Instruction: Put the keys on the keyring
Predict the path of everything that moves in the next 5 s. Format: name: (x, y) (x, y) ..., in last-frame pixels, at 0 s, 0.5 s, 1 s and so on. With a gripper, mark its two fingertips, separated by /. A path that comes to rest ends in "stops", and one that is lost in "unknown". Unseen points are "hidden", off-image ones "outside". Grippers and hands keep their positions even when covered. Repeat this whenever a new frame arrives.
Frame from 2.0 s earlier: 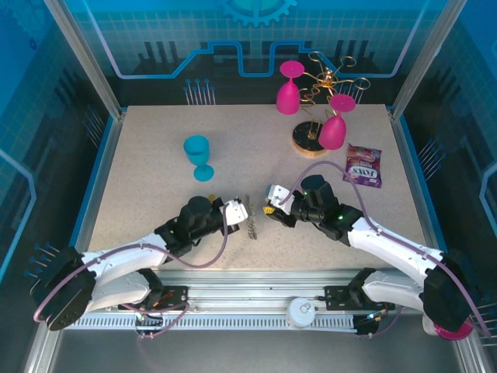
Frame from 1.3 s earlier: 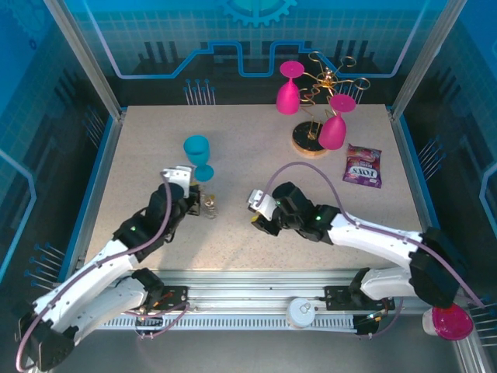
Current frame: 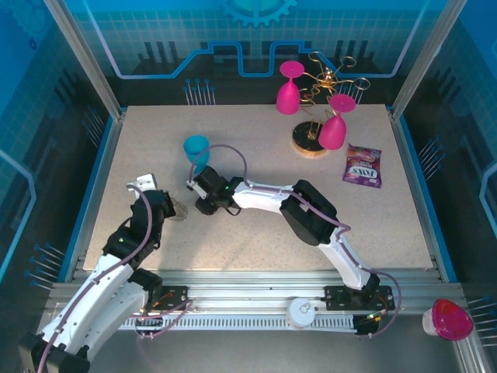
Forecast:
metal keyring disc: (171, 208) (180, 202) (207, 196) (220, 203) (224, 205) (224, 204) (224, 204) (233, 210) (247, 219) stops
key with yellow tag: hidden hidden (262, 220) (265, 221) (265, 221) (265, 221) (265, 219) (265, 209) (258, 217) (253, 216) (249, 214)
robot's left gripper: (156, 192)/(157, 192) (162, 191)/(163, 191) (202, 191)/(202, 191) (219, 194)/(219, 194) (220, 193)/(220, 193) (221, 193)/(221, 193) (221, 193)/(221, 194) (229, 199)/(230, 199) (240, 208)/(240, 208) stops
robot's right gripper: (202, 206)/(207, 201) (235, 211)/(236, 211) (265, 214)/(265, 214) (267, 221)/(273, 217) (269, 220)/(275, 217) (269, 220)/(271, 219) (270, 219)/(270, 219) (267, 207)/(267, 207) (260, 214)/(260, 214) (253, 214)/(254, 214) (249, 211)/(249, 211)

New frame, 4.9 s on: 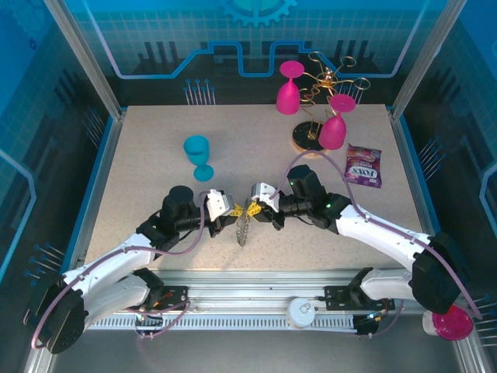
metal keyring disc: (245, 222) (243, 221) (242, 218) (241, 214) (240, 211) (242, 214) (245, 218) stops
key with yellow tag: (249, 214) (245, 212) (246, 210) (246, 209) (243, 205) (243, 208) (244, 210) (245, 210) stops
robot's left gripper: (242, 211)/(242, 211) (242, 210)/(242, 211) (239, 208)/(240, 208) (239, 206)/(239, 206) (238, 200)/(238, 200) (238, 202)/(238, 202) (243, 205)/(243, 205) (244, 203)/(244, 204) (244, 199)/(246, 203) (245, 204)/(246, 206) (245, 207)/(245, 207)
robot's right gripper: (249, 213)/(249, 212) (248, 208)/(248, 207) (248, 205)/(248, 205) (247, 204)/(247, 203) (245, 198)/(245, 198) (251, 196)/(257, 188) (250, 208)/(251, 198) (247, 203)/(247, 202) (249, 203)/(249, 203) (249, 207)/(249, 206) (253, 214)/(254, 203)

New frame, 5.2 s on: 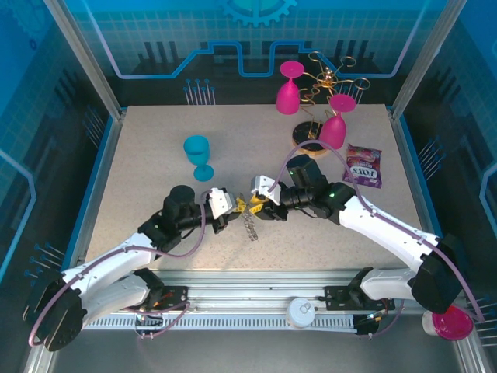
robot's left gripper: (245, 205)/(245, 206) (245, 204)/(245, 205) (246, 202)/(247, 203) (253, 206)/(253, 206) (254, 205)/(254, 205) (255, 195)/(256, 201) (255, 201)/(256, 205) (255, 203)/(256, 209) (254, 205)/(254, 205) stops
robot's right gripper: (252, 211)/(252, 203) (253, 203)/(253, 203) (255, 207)/(257, 198) (255, 207)/(256, 198) (256, 205)/(256, 203) (258, 200)/(258, 199) (258, 203)/(258, 203) (257, 203)/(257, 202) (257, 203)/(257, 203) (264, 214)/(267, 203) (261, 210)/(263, 201)

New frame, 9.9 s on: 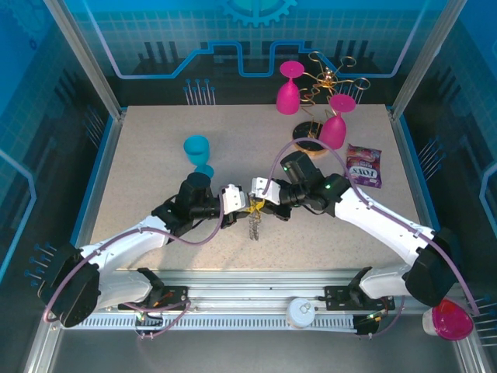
metal keyring disc: (255, 218) (254, 219) (255, 218) (256, 216) (256, 215) (256, 214) (255, 213) (249, 215) (239, 217) (203, 228) (228, 222)
robot's left gripper: (255, 207)/(255, 207) (254, 208)/(254, 208) (255, 208)/(255, 208) (256, 205)/(256, 206) (256, 202)/(256, 202) (255, 202)/(255, 202) (255, 202)/(255, 203) (252, 194)/(255, 208) (194, 183)/(220, 203) (160, 182)/(192, 185) (159, 179)/(191, 180)
robot's right gripper: (258, 207)/(258, 206) (264, 210)/(267, 200) (259, 216)/(261, 204) (255, 217)/(257, 205) (256, 211)/(258, 202) (261, 204)/(261, 204) (261, 199)/(262, 199) (261, 193)/(261, 193) (238, 204)/(238, 203) (212, 210)/(212, 209) (249, 211)/(250, 210)

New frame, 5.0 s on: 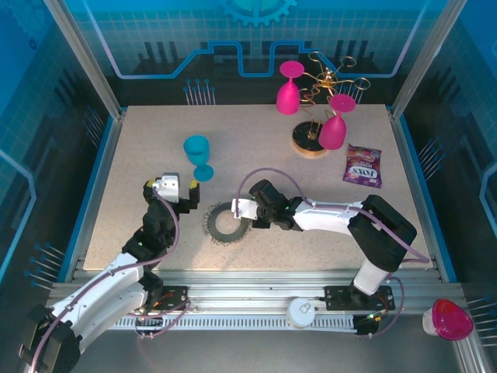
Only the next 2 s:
metal keyring disc: (228, 222) (236, 221) (240, 219) stops
robot's left gripper: (159, 179)/(191, 180) (153, 180)/(185, 179) (150, 182)/(180, 181) (152, 181)/(181, 181) (161, 178)/(187, 178)
robot's right gripper: (250, 211)/(250, 210) (272, 208)/(272, 206) (294, 205)/(294, 195) (322, 180)/(339, 173) (317, 185)/(335, 179)

